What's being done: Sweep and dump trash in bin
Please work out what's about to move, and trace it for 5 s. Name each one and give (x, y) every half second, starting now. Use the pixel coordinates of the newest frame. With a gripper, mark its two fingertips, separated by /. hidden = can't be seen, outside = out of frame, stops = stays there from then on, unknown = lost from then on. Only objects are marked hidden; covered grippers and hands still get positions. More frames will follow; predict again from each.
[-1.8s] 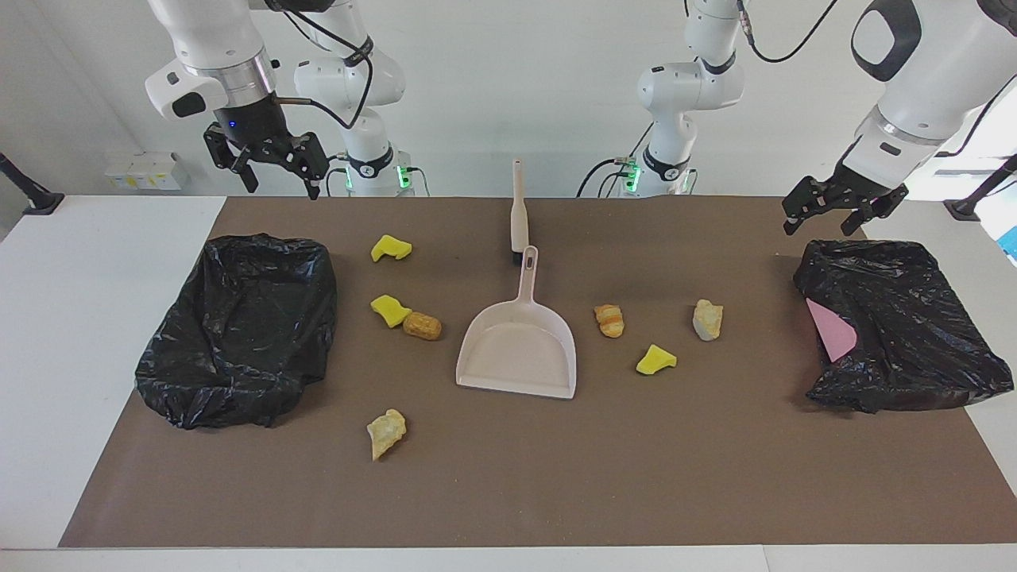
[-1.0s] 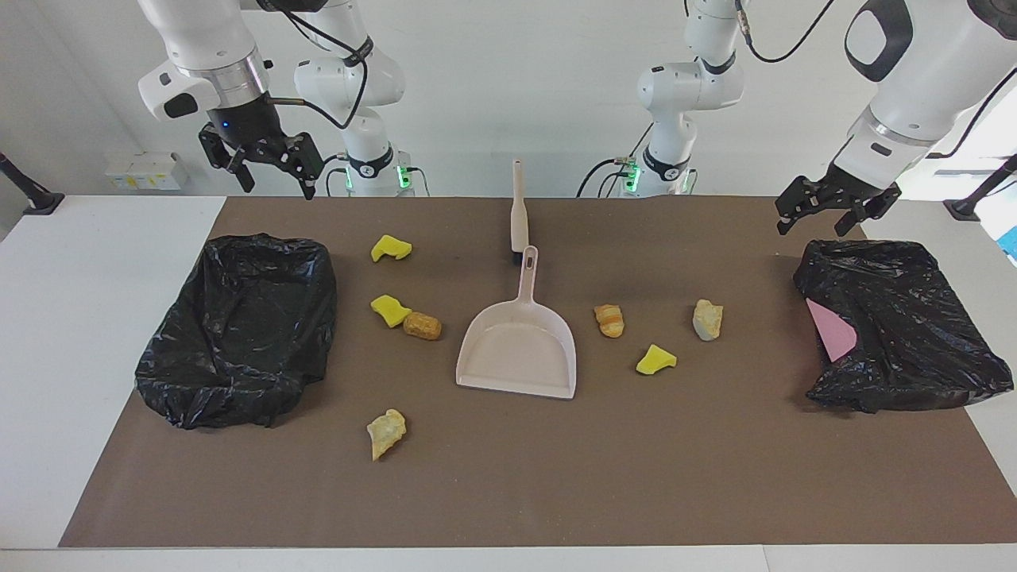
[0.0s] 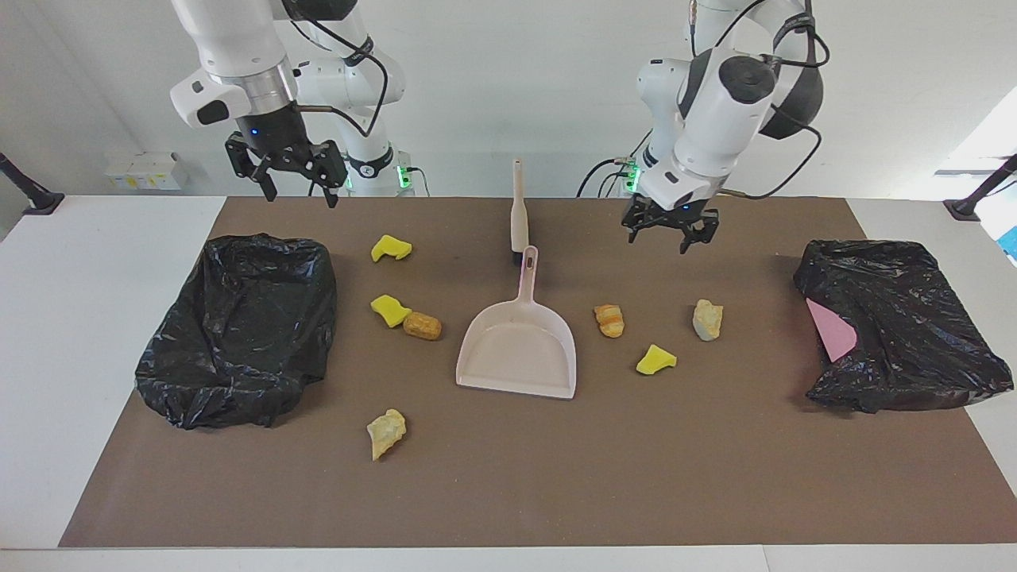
pink dustpan: (516, 334) (516, 334) (516, 334) (516, 334) (516, 334) (522, 332) (530, 335) (537, 338) (515, 335) (504, 331) (504, 329)
hand brush with black bristles: (518, 211) (518, 211) hidden hidden hidden hidden (591, 249) (623, 262) (686, 278) (730, 287) (719, 302)
pale bread piece with orange crust: (707, 319) (707, 319) (707, 319) (707, 319) (707, 319) (707, 319) (707, 319) (707, 319) (707, 319) (707, 319) (688, 328)
robot's left gripper: (628, 241)/(675, 250) (543, 225)/(584, 231) (506, 198)/(543, 203) (503, 193)/(538, 197) (508, 195)/(529, 197) (517, 195)/(527, 195) (552, 211)/(562, 210) (597, 237)/(606, 234) (657, 259)/(666, 255) (714, 265)/(724, 261) (697, 274)/(707, 272)
robot's right gripper: (278, 199)/(334, 205) (392, 254)/(445, 259) (482, 280)/(529, 284) (506, 300)/(548, 305) (506, 291)/(548, 296) (518, 295)/(536, 296) (519, 297)/(533, 296) (494, 298)/(506, 290) (458, 314)/(464, 302) (460, 321)/(463, 308) (465, 322)/(466, 309)

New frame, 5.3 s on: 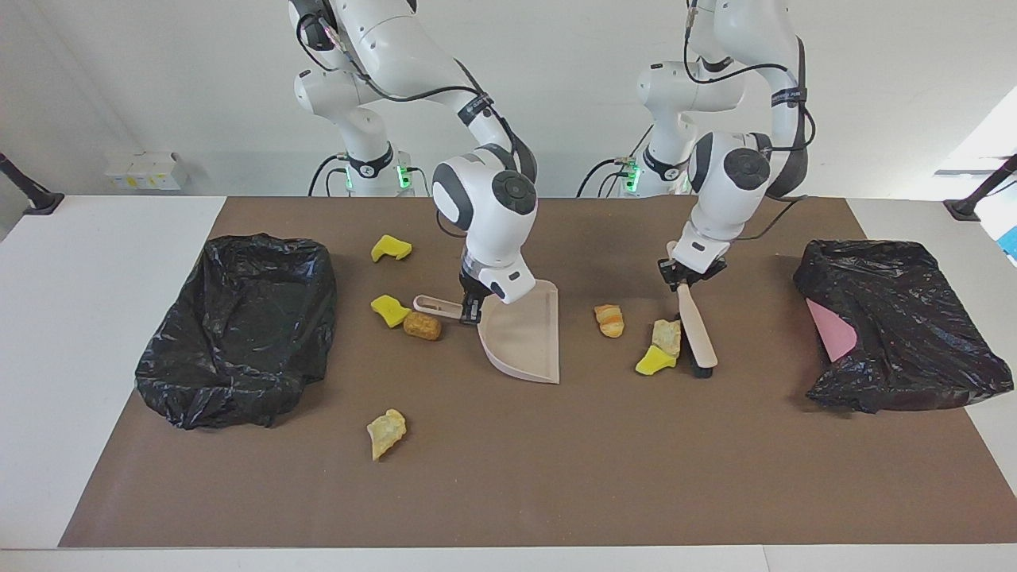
hand brush with black bristles: (693, 318) (628, 323) (558, 306) (596, 323) (639, 348) (618, 347) (579, 317) (587, 296) (602, 276) (584, 278) (564, 292)
yellow sponge piece: (655, 359) (609, 382) (594, 383) (593, 383) (593, 383) (576, 374) (533, 351) (518, 343) stops
small croissant piece: (609, 319) (598, 312) (573, 301) (569, 299) (569, 299) (569, 299) (569, 299) (569, 299) (569, 299) (553, 302) (533, 307)
pale bread piece with orange crust: (667, 337) (607, 341) (527, 327) (509, 323) stops
robot's left gripper: (673, 290)/(684, 288) (618, 295)/(629, 296) (543, 270)/(554, 272) (583, 291)/(594, 292) (634, 319)/(646, 321) (619, 316)/(630, 320) (567, 279)/(577, 283) (584, 264)/(594, 265) (586, 243)/(596, 240) (559, 256)/(568, 254) (525, 265)/(534, 264)

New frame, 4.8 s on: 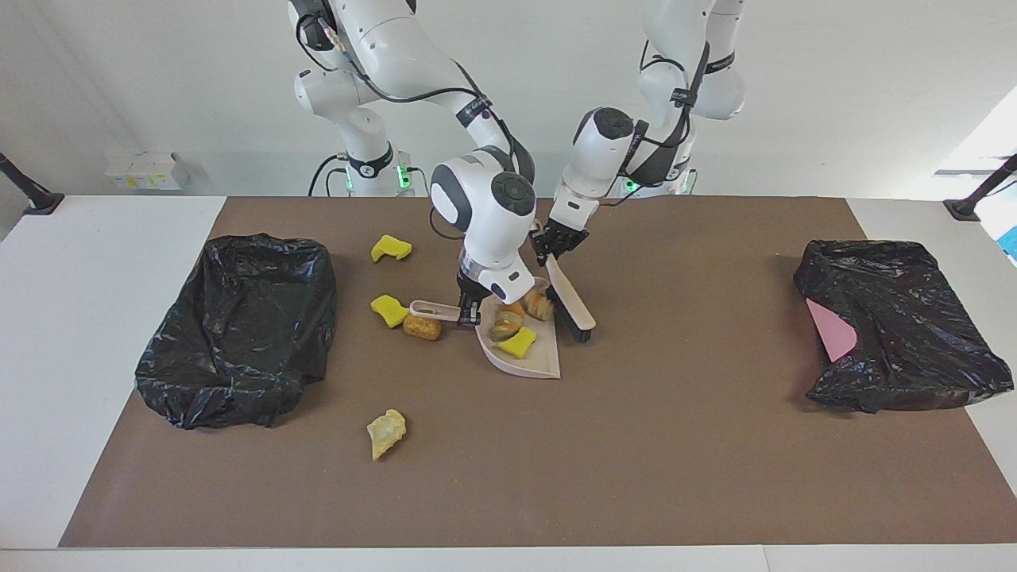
pink dustpan: (504, 326) (504, 326) (459, 336) (389, 336) (282, 317) (209, 297) (201, 285) (211, 269) (199, 250) (186, 237) (212, 254)
hand brush with black bristles: (566, 289) (563, 295) (584, 287) (580, 269) (551, 250) stops
yellow sponge piece: (516, 342) (516, 342) (476, 354) (407, 355) (297, 336) (222, 316) (222, 305) (264, 300) (289, 298) (287, 299) (281, 305)
small croissant piece: (537, 305) (529, 308) (490, 317) (427, 316) (326, 295) (255, 277) (249, 269) (276, 262) (285, 264) stops
pale bread piece with orange crust: (505, 323) (499, 323) (458, 331) (392, 330) (286, 310) (213, 290) (211, 279) (250, 273) (269, 276) (263, 283) (257, 291)
robot's left gripper: (541, 265)/(550, 263) (533, 270)/(542, 269) (581, 264)/(590, 262) (557, 240)/(568, 239) (536, 226)/(546, 225) (538, 241)/(575, 236) (601, 282)/(641, 279) (648, 296)/(692, 294) (667, 280)/(714, 279) (678, 275)/(728, 274) (726, 270)/(777, 266)
robot's right gripper: (462, 324)/(462, 311) (462, 324)/(462, 311) (445, 335)/(446, 322) (345, 335)/(348, 321) (220, 310)/(227, 296) (122, 280)/(131, 266) (149, 270)/(155, 257) (164, 243)/(170, 231) (155, 221)/(161, 209) (124, 195)/(131, 182) (151, 217)/(159, 204)

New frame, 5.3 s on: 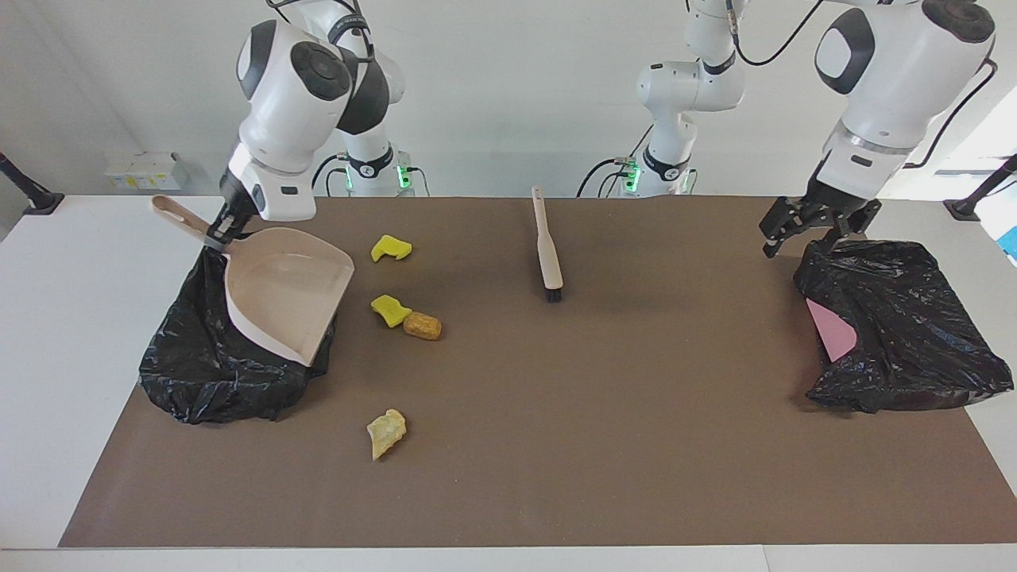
pink dustpan: (273, 286) (391, 328) (483, 354) (534, 360) (558, 363) stops
robot's left gripper: (771, 253)/(823, 249) (794, 222)/(848, 221) (790, 218)/(844, 220) (786, 214)/(841, 217) (776, 213)/(832, 217) (773, 216)/(829, 220) (766, 215)/(822, 221) (745, 234)/(800, 241) (696, 265)/(749, 276) (615, 298)/(665, 307) (554, 314)/(598, 318)
robot's right gripper: (213, 250)/(223, 238) (341, 279)/(355, 269) (450, 301)/(466, 296) (523, 313)/(538, 311) (537, 319)/(552, 318) (549, 321)/(564, 321) (550, 292)/(585, 290) (537, 226)/(572, 223) (522, 213)/(555, 211) stops

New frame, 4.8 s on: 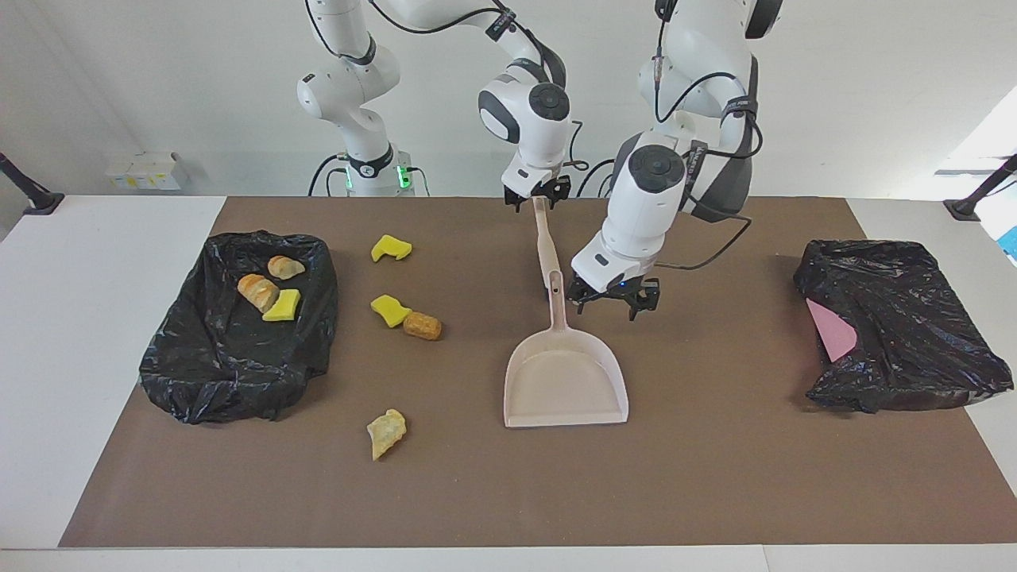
pink dustpan: (566, 362) (566, 362) (566, 362) (578, 364) (600, 367) (601, 358) (576, 332) (550, 305) (540, 304) (532, 306) (529, 311)
hand brush with black bristles: (548, 248) (548, 248) (548, 248) (530, 231) (468, 217) (409, 218) (398, 219) (388, 219) (400, 253) (418, 284) (453, 285)
yellow sponge piece: (391, 248) (391, 248) (391, 248) (391, 248) (391, 248) (391, 248) (391, 248) (391, 248) (409, 273) (432, 297) (473, 302)
yellow sponge piece: (389, 310) (389, 310) (389, 310) (389, 310) (389, 310) (389, 310) (389, 310) (389, 310) (394, 319) (410, 333) (445, 348)
brown bread roll: (421, 326) (421, 326) (421, 326) (421, 326) (421, 326) (421, 326) (421, 326) (421, 326) (428, 329) (446, 331) (481, 333)
robot's left gripper: (581, 312)/(628, 317) (538, 313)/(581, 315) (547, 315)/(568, 316) (567, 312)/(582, 313) (621, 307)/(636, 312) (638, 303)/(651, 312) (633, 290)/(642, 302) (596, 282)/(600, 295) (580, 280)/(584, 292) (575, 280)/(579, 291) (572, 284)/(577, 295)
robot's right gripper: (518, 210)/(549, 207) (526, 210)/(551, 207) (534, 209)/(545, 208) (526, 193)/(537, 193) (474, 165)/(485, 168) (437, 179)/(446, 185) (421, 176)/(428, 183) (419, 181)/(427, 188) (429, 207)/(438, 213) (441, 248)/(450, 253) (465, 246)/(476, 249)

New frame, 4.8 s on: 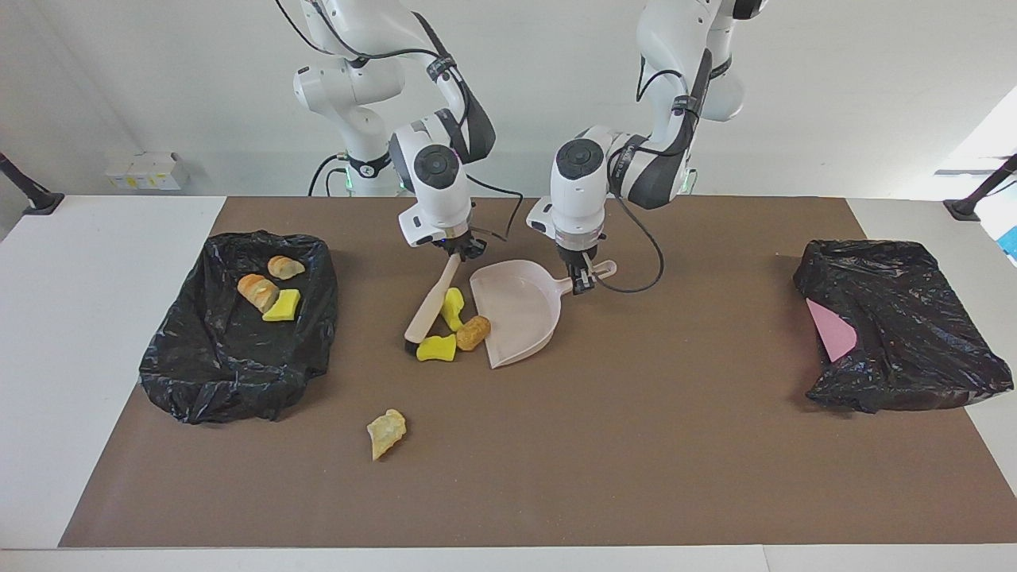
pink dustpan: (529, 310) (529, 313) (533, 318) (536, 318) (536, 315) (535, 315) (533, 316) (532, 318) (532, 322) (567, 337) (609, 339)
hand brush with black bristles: (435, 297) (487, 262) (455, 282) (410, 317) (355, 372) (346, 405) (402, 389) (469, 338) (496, 308) (482, 286) (498, 249)
yellow sponge piece: (453, 308) (513, 289) (519, 296) (524, 298) (525, 296) (524, 296) (522, 297) (523, 298) (532, 299) (562, 314) (602, 316)
yellow sponge piece: (435, 348) (465, 348) (468, 351) (469, 353) (469, 353) (469, 353) (474, 342) (490, 315) (505, 303) (532, 319) (571, 318)
brown bread roll: (474, 332) (496, 334) (503, 341) (512, 344) (520, 343) (520, 344) (521, 345) (525, 345) (545, 343) (579, 360) (621, 365)
pale yellow dumpling: (386, 432) (386, 432) (386, 432) (386, 432) (386, 432) (392, 430) (429, 402) (494, 346) (524, 326) (553, 345) (592, 350)
robot's left gripper: (573, 282)/(577, 293) (571, 288)/(576, 299) (575, 297)/(580, 308) (582, 283)/(589, 294) (581, 278)/(589, 288) (578, 276)/(586, 285) (577, 276)/(586, 285) (576, 281)/(584, 291) (578, 289)/(585, 299) (615, 306)/(621, 317) (660, 315)/(667, 326)
robot's right gripper: (453, 255)/(463, 258) (488, 221)/(499, 222) (477, 216)/(488, 217) (399, 267)/(412, 268) (332, 318)/(346, 318) (327, 350)/(341, 348) (376, 341)/(388, 338) (440, 284)/(450, 280) (462, 262)/(473, 258) (459, 239)/(470, 237) (494, 200)/(506, 201)

